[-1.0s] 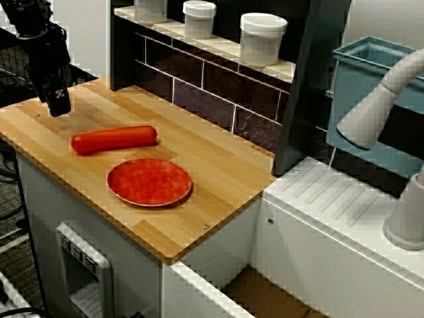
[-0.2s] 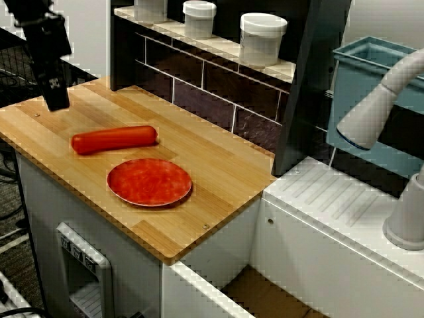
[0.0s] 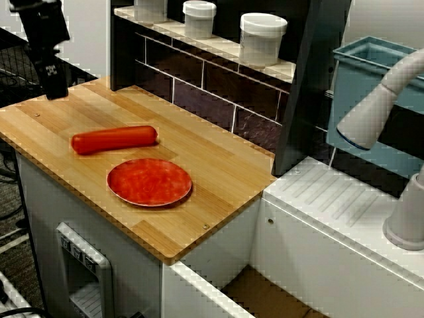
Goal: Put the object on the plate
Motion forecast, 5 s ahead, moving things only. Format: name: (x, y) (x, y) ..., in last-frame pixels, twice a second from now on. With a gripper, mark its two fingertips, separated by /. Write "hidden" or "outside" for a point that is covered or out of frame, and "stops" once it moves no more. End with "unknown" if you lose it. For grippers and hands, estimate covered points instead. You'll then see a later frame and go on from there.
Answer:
red sausage: (114, 140) (114, 140) (114, 140) (114, 140) (114, 140) (104, 126) (94, 112) (89, 122) (104, 155) (134, 162) (139, 164)
black robot gripper: (58, 97)/(46, 84) (72, 117)/(60, 101) (94, 134)/(82, 116) (106, 143)/(92, 124) (117, 153)/(103, 131) (106, 140)/(93, 120) (95, 126)/(83, 109) (88, 138)/(78, 119) (103, 171)/(93, 150) (134, 177)/(124, 157) (140, 178)/(129, 158)

